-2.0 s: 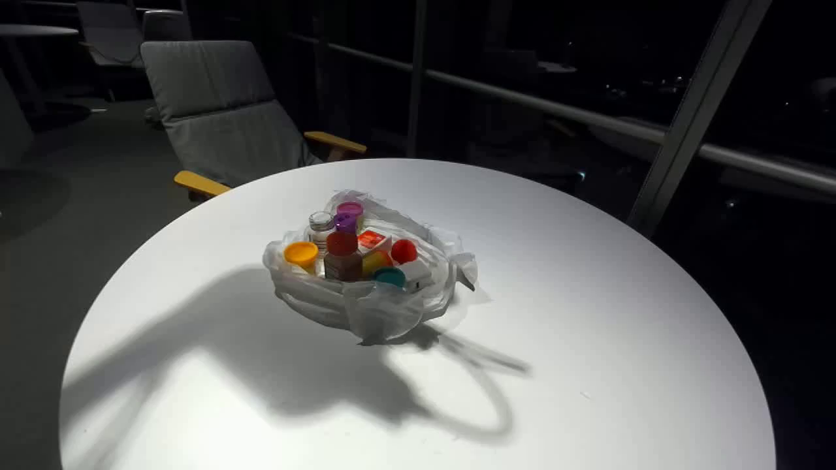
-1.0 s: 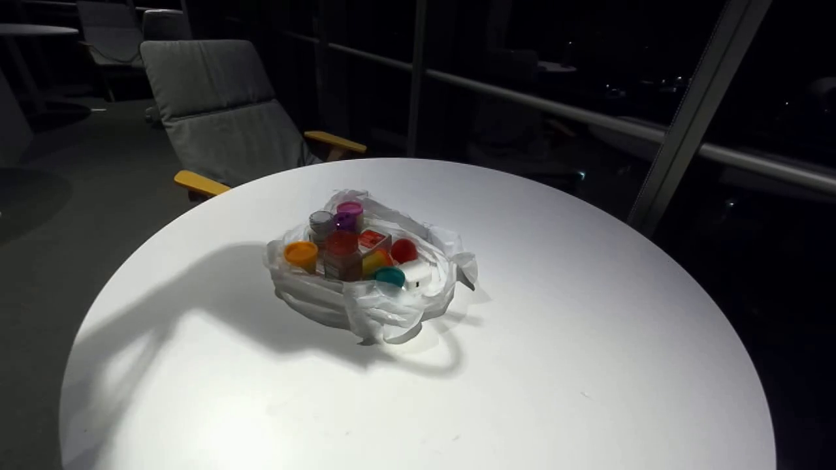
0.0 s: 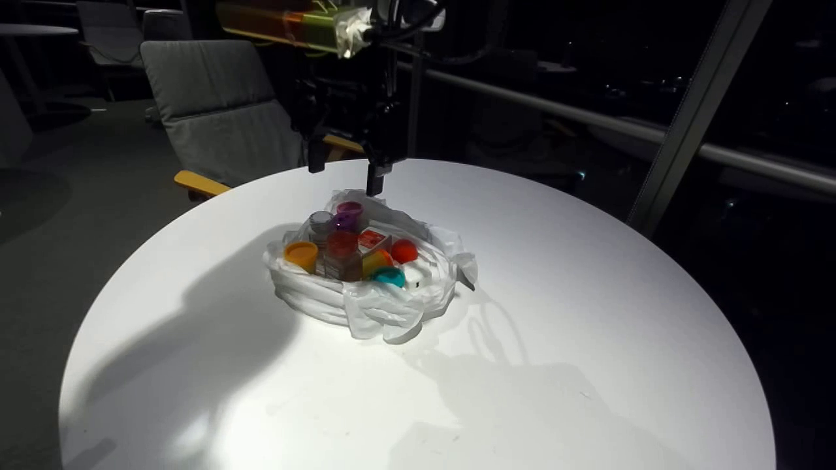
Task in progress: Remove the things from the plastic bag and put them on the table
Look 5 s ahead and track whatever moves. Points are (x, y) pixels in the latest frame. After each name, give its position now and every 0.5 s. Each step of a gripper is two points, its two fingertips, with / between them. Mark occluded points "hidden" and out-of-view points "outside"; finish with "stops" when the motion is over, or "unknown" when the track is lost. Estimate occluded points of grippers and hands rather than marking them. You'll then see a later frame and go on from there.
spice jar with red lid: (342, 260) (342, 260) (342, 260) (342, 260) (343, 260) (345, 260) (362, 227) (411, 242) (461, 324) (470, 345) (473, 338)
gripper: (375, 193)/(321, 173) (366, 209)/(315, 188) (364, 210)/(313, 189) (357, 235)/(308, 214) (368, 260)/(324, 240) (358, 261)/(333, 250) (370, 223)/(346, 212) (419, 218)/(395, 202) (474, 325)/(450, 299) (481, 340)/(459, 313) (502, 313)/(463, 267)

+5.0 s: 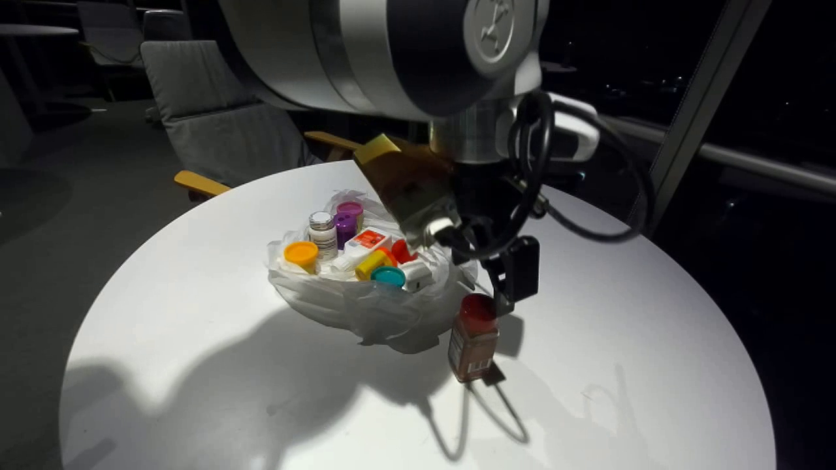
green tub with teal lid: (388, 287) (388, 287) (388, 287) (388, 287) (388, 287) (388, 287) (393, 257) (358, 243) (339, 304) (358, 328) (383, 345)
gripper: (502, 313)/(463, 267) (462, 218)/(411, 200) (420, 247)/(366, 237) (415, 278)/(361, 270) (413, 284)/(359, 276) (407, 294)/(368, 288) (410, 262)/(383, 258) (381, 240)/(356, 235) (353, 312)/(330, 298) (391, 365)/(370, 342) (426, 352)/(384, 315)

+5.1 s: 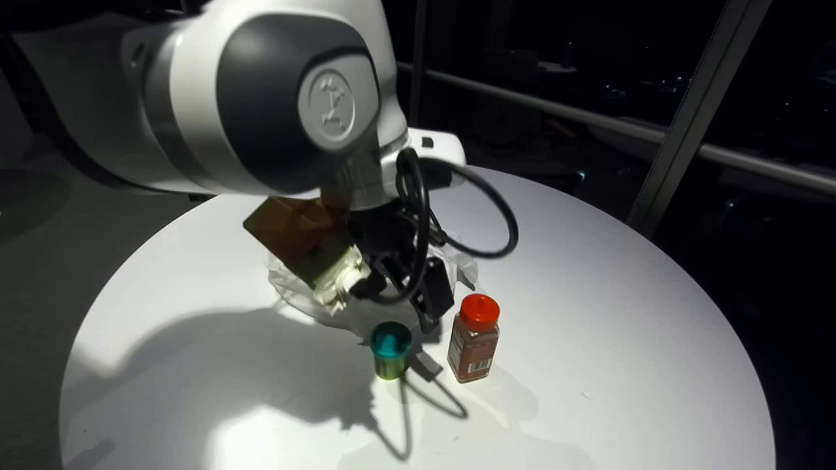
yellow tub with red-orange lid: hidden (375, 265) (375, 265) (375, 265) (376, 265) (379, 266) (383, 259) (364, 246) (291, 264) (290, 320) (293, 331)
gripper: (428, 325)/(380, 292) (373, 229)/(322, 219) (373, 268)/(325, 258) (386, 280)/(342, 269) (395, 277)/(352, 264) (394, 281)/(363, 267) (393, 271)/(375, 262) (374, 248)/(356, 239) (293, 266)/(274, 257) (290, 329)/(273, 317) (321, 328)/(290, 306)

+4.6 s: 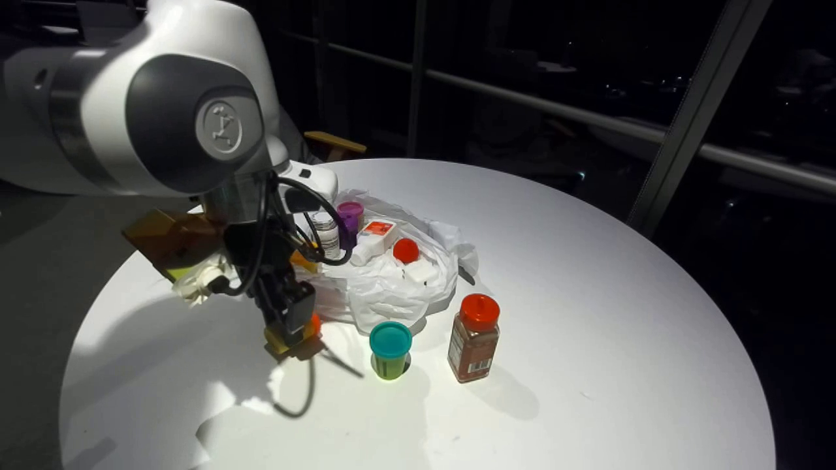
gripper: (294, 339)/(276, 326) (332, 312)/(297, 287) (360, 244)/(325, 215) (409, 238)/(375, 211) (419, 247)/(387, 224) (418, 254)/(388, 231) (416, 255)/(394, 234) (420, 258)/(396, 230) (427, 260)/(408, 228) (411, 262)/(395, 230) (416, 257)/(408, 240)

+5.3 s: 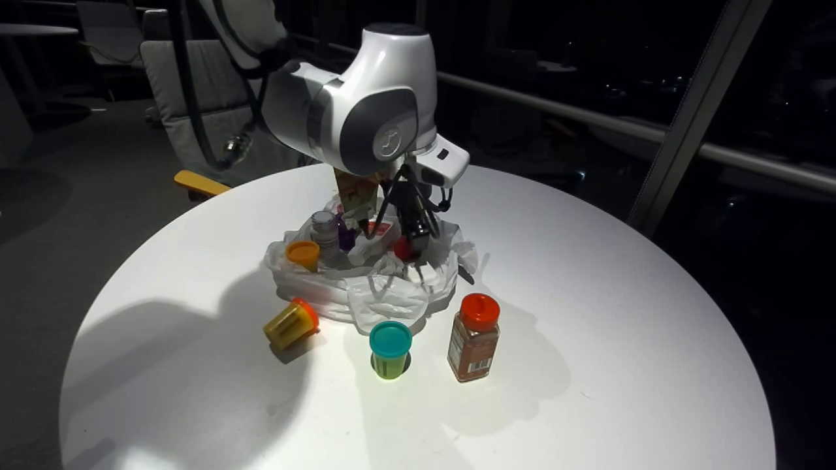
red toy strawberry: (408, 249) (353, 223) (267, 250) (248, 291) (251, 304) stops
gripper: (414, 256)/(407, 239) (372, 228)/(362, 214) (274, 246)/(259, 234) (262, 299)/(241, 288) (291, 291)/(250, 274) (345, 273)/(291, 266) (391, 253)/(341, 249) (405, 279)/(366, 259) (415, 281)/(388, 252) (422, 287)/(398, 258) (419, 283)/(407, 267)

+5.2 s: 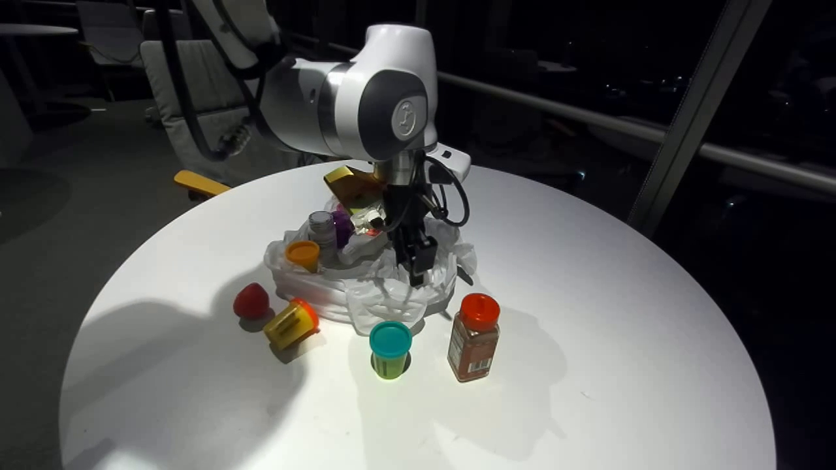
white power adapter: (415, 274) (361, 283) (306, 292) (276, 322) (297, 368) (311, 396) stops
gripper: (417, 284)/(404, 269) (387, 243)/(370, 234) (320, 242)/(297, 235) (279, 331)/(256, 313) (309, 393)/(287, 366) (346, 401)/(308, 359) (348, 253)/(295, 235) (342, 197)/(290, 186) (339, 222)/(291, 211) (334, 229)/(304, 222) (339, 219)/(319, 213)

